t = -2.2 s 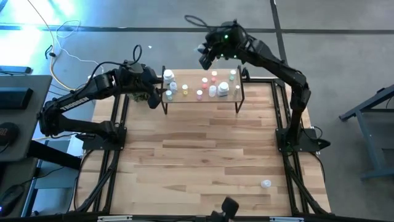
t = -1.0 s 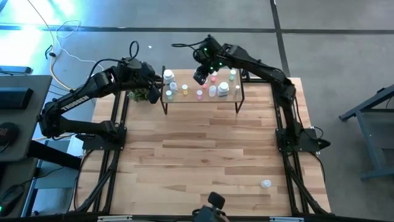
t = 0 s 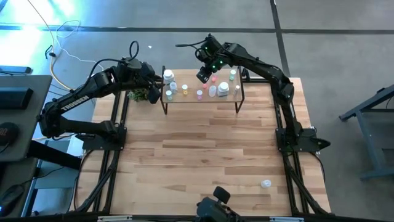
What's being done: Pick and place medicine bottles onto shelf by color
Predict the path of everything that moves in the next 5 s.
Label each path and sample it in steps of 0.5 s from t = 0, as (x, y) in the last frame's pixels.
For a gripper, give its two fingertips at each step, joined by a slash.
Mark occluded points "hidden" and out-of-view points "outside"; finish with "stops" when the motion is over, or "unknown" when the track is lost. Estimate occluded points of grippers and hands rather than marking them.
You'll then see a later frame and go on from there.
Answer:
robot's left gripper: (160, 78)/(164, 84) (160, 78)/(164, 85) (160, 78)/(164, 85) (160, 78)/(164, 85) (161, 85)/(164, 92) (162, 88)/(165, 95) (165, 93)/(167, 101) (167, 100)/(168, 108) stops
robot's right gripper: (201, 73)/(204, 70) (201, 74)/(204, 70) (200, 72)/(204, 67) (201, 69)/(205, 64) (198, 91)/(202, 86) (200, 105)/(204, 99) (206, 121)/(210, 114) (221, 135)/(227, 128) (243, 151)/(249, 146) (260, 168)/(267, 160) (265, 180)/(272, 170)

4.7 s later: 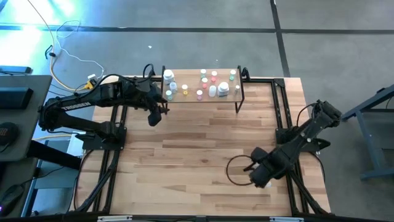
white medicine bottle: (266, 184) hidden hidden hidden hidden hidden (216, 151) (222, 118) (228, 84) (233, 51) (229, 65)
robot's left gripper: (167, 102)/(169, 110) (167, 103)/(170, 109) (167, 104)/(170, 111) (167, 105)/(170, 112) (167, 105)/(170, 112) (167, 105)/(170, 112) (165, 95)/(168, 102) (163, 91)/(166, 98) (170, 78)/(174, 85) (169, 68)/(174, 74) (175, 72)/(180, 78)
robot's right gripper: (264, 172)/(271, 164) (267, 183)/(273, 173) (266, 189)/(271, 179) (267, 187)/(270, 181) (265, 188)/(267, 184) (244, 182)/(247, 179) (220, 154)/(223, 152) (210, 117)/(213, 114) (218, 71)/(221, 68) (235, 56)/(238, 53) (232, 69)/(235, 66)

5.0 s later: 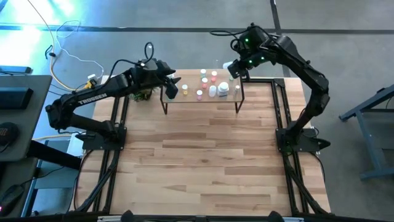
white medicine bottle: (229, 65) (204, 70) (195, 53) (190, 57) (192, 72) (192, 73) (192, 73) (193, 72) (193, 73) (193, 76) (194, 80)
robot's left gripper: (175, 72)/(180, 78) (180, 63)/(183, 70) (172, 49)/(176, 56) (167, 59)/(170, 66) (174, 63)/(177, 70) (181, 64)/(184, 71) (184, 67)/(187, 74) (184, 68)/(187, 74) (180, 63)/(183, 69) (175, 58)/(179, 65) (175, 58)/(179, 65)
robot's right gripper: (232, 69)/(235, 66) (208, 72)/(211, 69) (199, 58)/(202, 56) (193, 62)/(196, 60) (194, 75)/(197, 73) (195, 76)/(198, 73) (195, 75)/(197, 73) (191, 74)/(194, 72) (191, 74)/(194, 71) (192, 80)/(195, 76) (195, 82)/(197, 79)

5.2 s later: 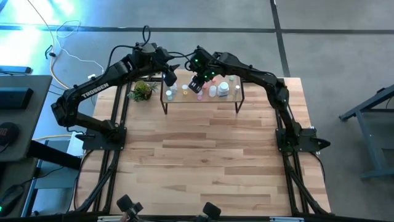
robot's left gripper: (175, 58)/(179, 65) (174, 58)/(179, 65) (173, 65)/(177, 72) (171, 81)/(174, 87) (159, 101)/(162, 107) (156, 113)/(156, 120) (159, 117)/(160, 124) (159, 116)/(160, 122) stops
robot's right gripper: (195, 82)/(197, 79) (192, 82)/(196, 76) (193, 73)/(197, 67) (198, 69)/(202, 62) (200, 70)/(203, 63) (203, 63)/(208, 57) (233, 65)/(239, 57) (249, 86)/(255, 81) (255, 104)/(259, 99) (252, 112)/(255, 107) (247, 118)/(249, 113)

